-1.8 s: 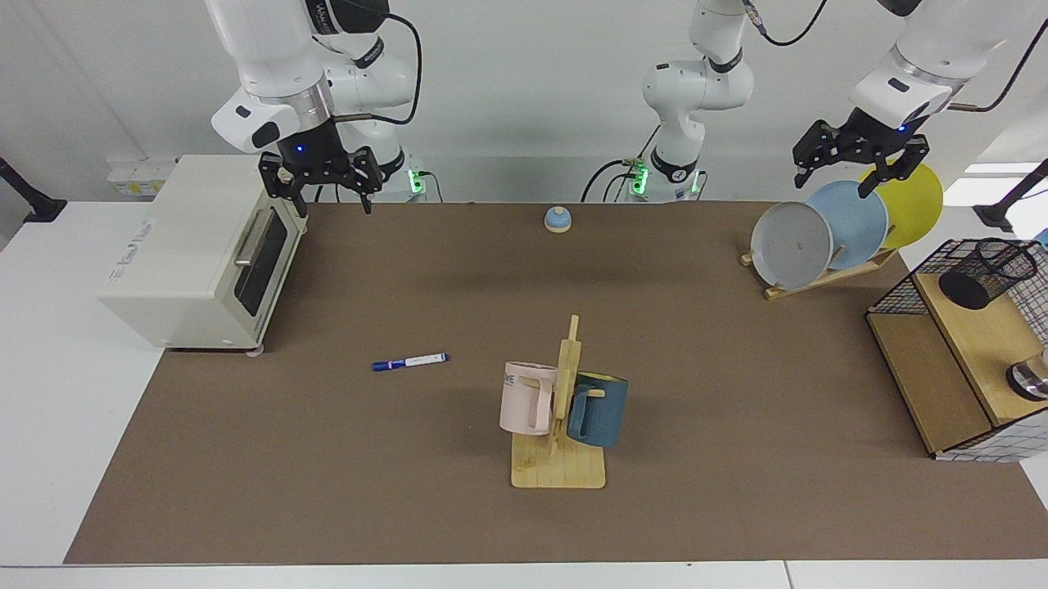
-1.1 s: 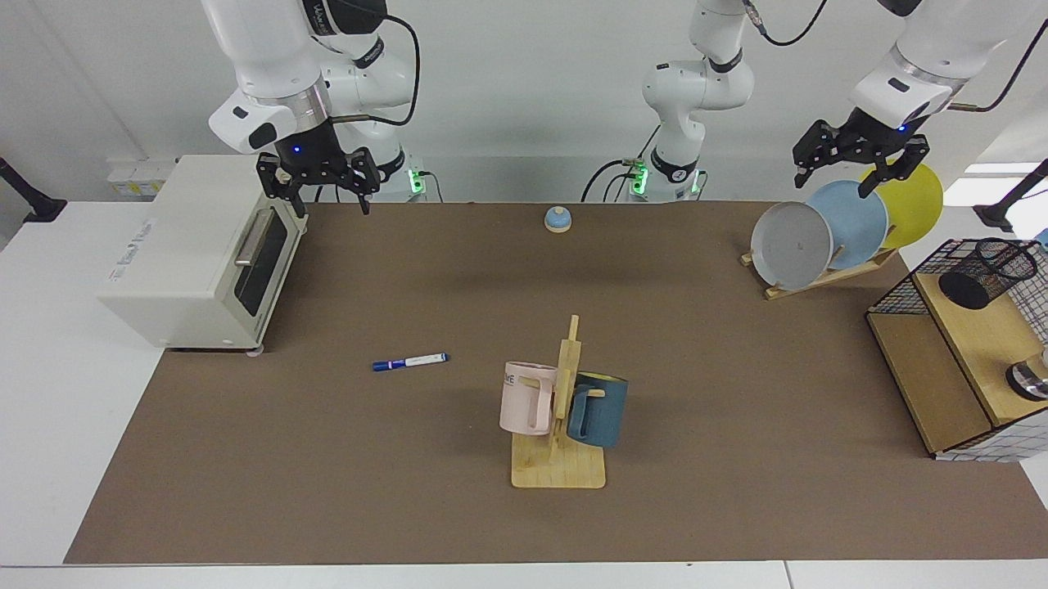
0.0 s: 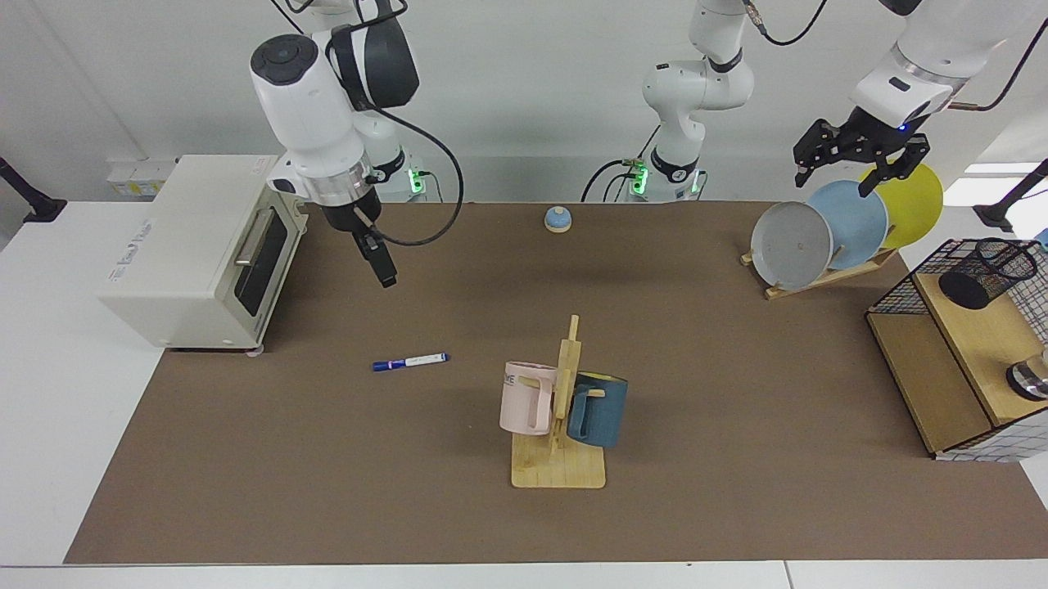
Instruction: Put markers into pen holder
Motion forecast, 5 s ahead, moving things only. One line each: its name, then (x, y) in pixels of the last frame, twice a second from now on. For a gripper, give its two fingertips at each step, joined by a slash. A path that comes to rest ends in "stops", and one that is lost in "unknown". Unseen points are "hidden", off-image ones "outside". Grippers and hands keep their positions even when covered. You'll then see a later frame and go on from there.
blue and white marker: (409, 362) (409, 362) (409, 362) (409, 362) (409, 362) (409, 362) (410, 361) (410, 347) (410, 288) (450, 221) (512, 196)
left gripper: (383, 262)/(390, 286) (388, 319)/(390, 345) (394, 344)/(395, 372) (397, 351)/(398, 377) (393, 356)/(395, 383) (391, 360)/(393, 384) (393, 362)/(397, 375) (393, 350)/(396, 358) (392, 292)/(396, 300) (432, 226)/(434, 235) (494, 200)/(495, 208)
right gripper: (799, 187)/(863, 196) (797, 185)/(861, 195) (796, 183)/(860, 193) (796, 183)/(860, 193) (796, 182)/(859, 192) (795, 182)/(858, 191) (794, 182)/(858, 191) (794, 182)/(858, 191) (791, 183)/(854, 193) (784, 183)/(847, 199) (755, 185)/(813, 211)

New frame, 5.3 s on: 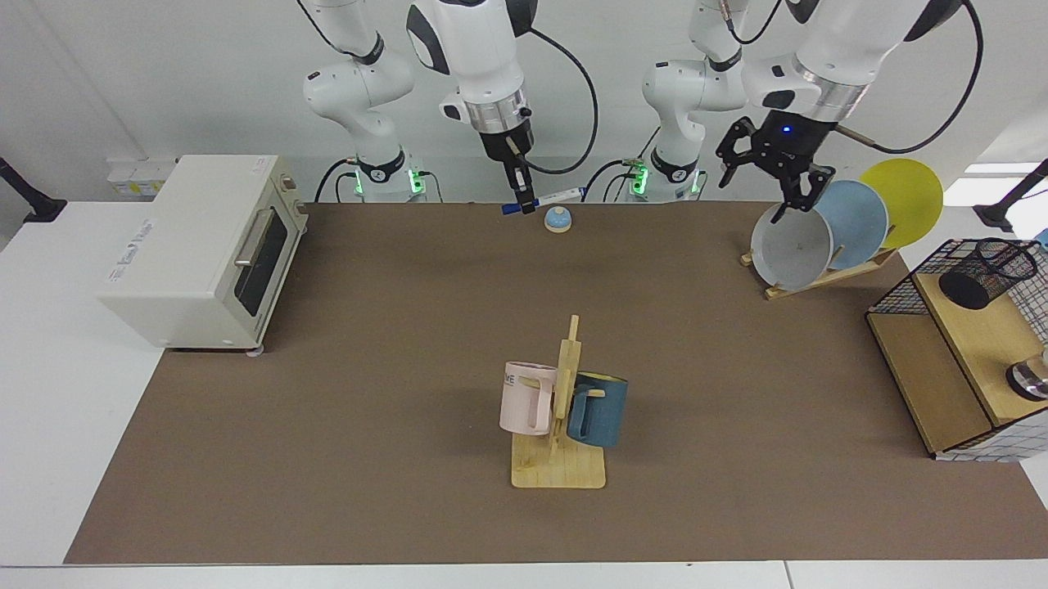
blue and white marker: (544, 201) (560, 222) (567, 229) (567, 229) (567, 229) (567, 230) (567, 231) (572, 236) (615, 253) (678, 254) (751, 246)
left gripper: (526, 205)/(527, 213) (542, 224)/(543, 233) (548, 231)/(549, 240) (549, 231)/(550, 240) (549, 231)/(550, 240) (547, 232)/(549, 242) (546, 232)/(548, 245) (534, 232)/(537, 254) (466, 234)/(486, 262) (383, 213)/(435, 232) (345, 209)/(405, 218)
right gripper: (722, 187)/(775, 223) (651, 180)/(681, 215) (607, 195)/(629, 226) (586, 211)/(602, 240) (573, 216)/(584, 244) (575, 226)/(580, 241) (577, 229)/(580, 239) (584, 232)/(587, 242) (628, 245)/(634, 255) (691, 243)/(698, 252) (765, 231)/(775, 239)

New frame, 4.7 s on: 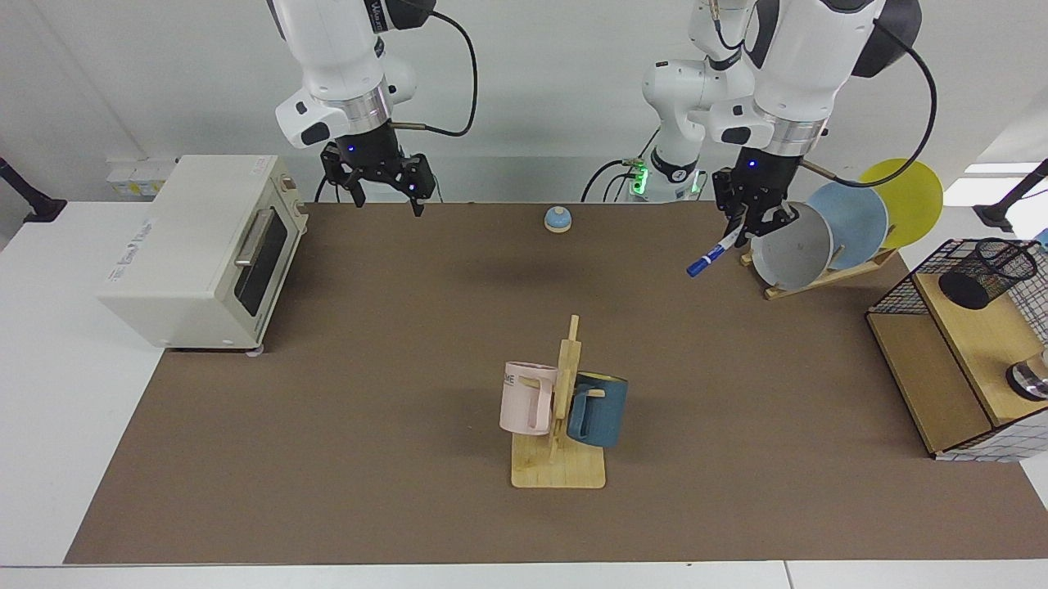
blue and white marker: (717, 250) (785, 242) (849, 231) (923, 211) (976, 204) (1009, 201) (1033, 217) (1043, 243) (1027, 249) (1006, 257) (994, 265)
left gripper: (359, 206)/(418, 216) (331, 212)/(393, 219) (312, 212)/(377, 217) stops
right gripper: (730, 237)/(739, 245) (800, 225)/(810, 232) (866, 212)/(878, 217) (947, 189)/(958, 194) (1002, 182)/(1014, 187) (1033, 180)/(1039, 186) outside outside outside (1025, 244)/(1033, 250) (1017, 250)/(1025, 257)

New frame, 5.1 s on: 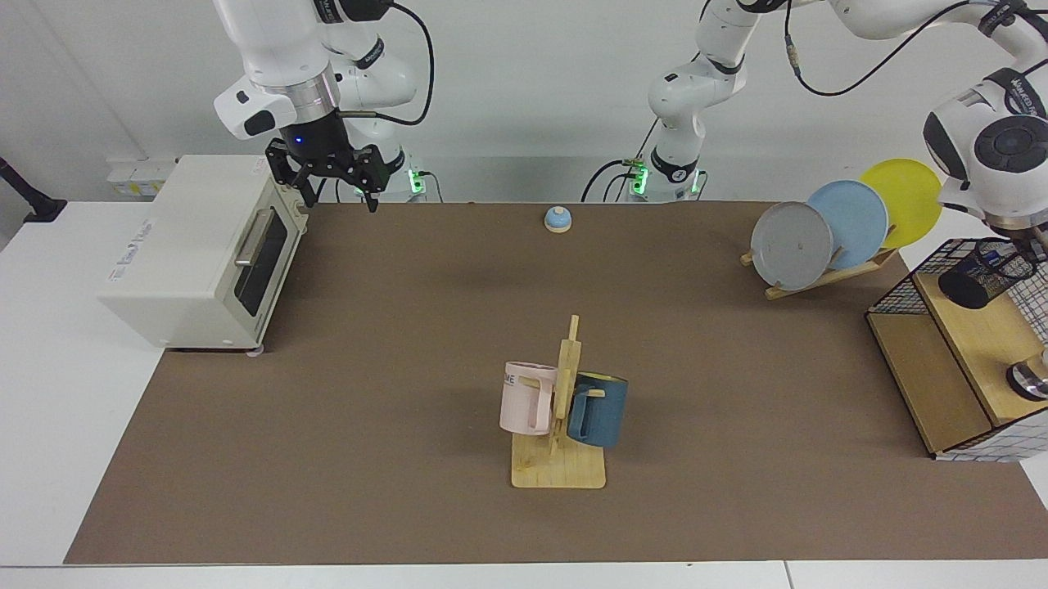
right gripper: (1015, 252)/(1023, 259) (1012, 250)/(1027, 262) (1002, 239)/(1037, 268) (1007, 213)/(1046, 242) (981, 196)/(1041, 229) (888, 181)/(959, 207) (816, 178)/(882, 195) (787, 179)/(852, 192) (781, 183)/(847, 194) stops

